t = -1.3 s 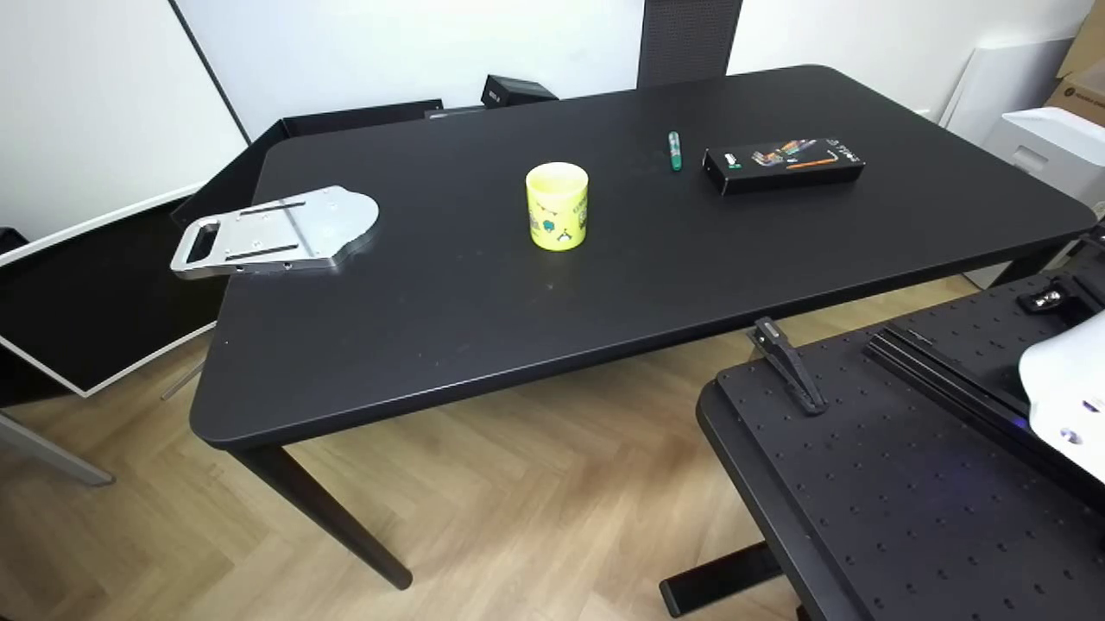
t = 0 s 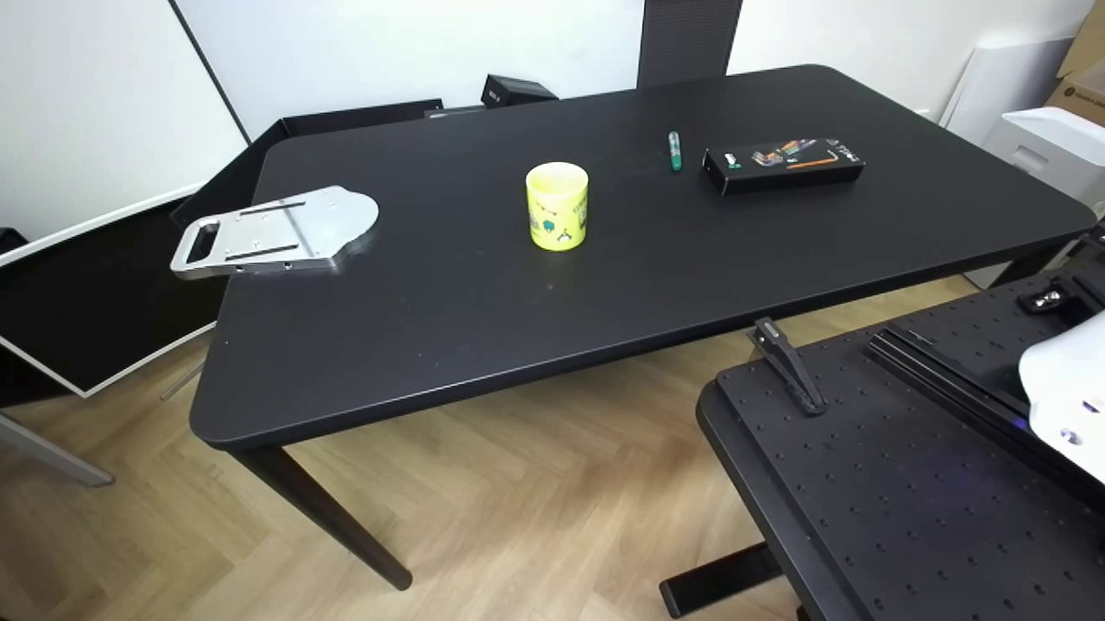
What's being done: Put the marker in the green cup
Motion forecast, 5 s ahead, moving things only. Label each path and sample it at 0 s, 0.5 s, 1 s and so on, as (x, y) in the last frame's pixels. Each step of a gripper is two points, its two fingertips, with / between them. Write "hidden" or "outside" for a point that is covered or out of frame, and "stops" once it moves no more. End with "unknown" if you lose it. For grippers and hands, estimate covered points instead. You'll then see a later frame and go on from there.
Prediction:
gripper: outside outside outside outside outside (710, 4)/(656, 7) (684, 45)/(634, 47) (690, 71)/(641, 73) (707, 84)/(658, 85) (703, 106)/(656, 108) (708, 117)/(661, 119)

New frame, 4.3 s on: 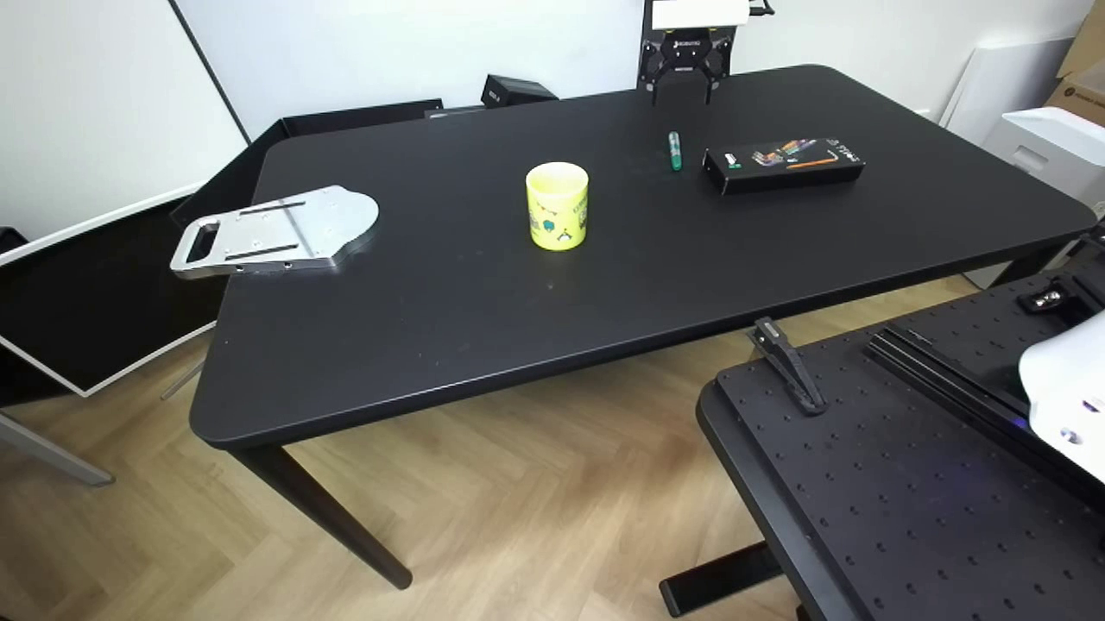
green marker: (675, 152) (675, 152) (675, 152) (675, 152) (674, 151) (664, 143) (645, 139) (620, 135) (627, 118) (628, 115) (603, 126)
gripper: (705, 100)/(657, 101) (707, 116)/(660, 117) (707, 117)/(660, 119) (702, 139)/(657, 142) (683, 147)/(661, 148) (668, 132)/(657, 132) (648, 134)/(637, 135) (621, 129)/(610, 130) (629, 116)/(618, 118) (631, 117)/(619, 119) (597, 138)/(585, 139)

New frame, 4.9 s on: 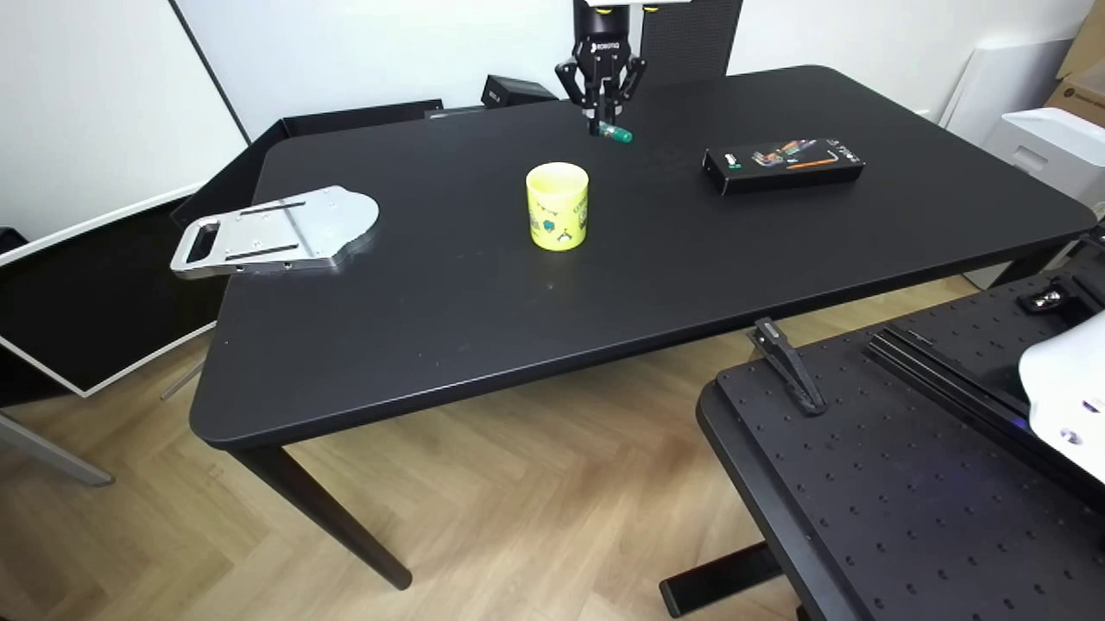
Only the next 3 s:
green marker: (606, 129) (595, 116) (616, 98) (586, 87) (552, 93) (557, 133) (561, 174)
gripper: (608, 132)/(597, 133) (597, 135)/(584, 134) (618, 116)/(604, 114) (597, 109)/(582, 108) (564, 119)/(549, 116) (545, 148)/(532, 146) (554, 162)/(529, 158)

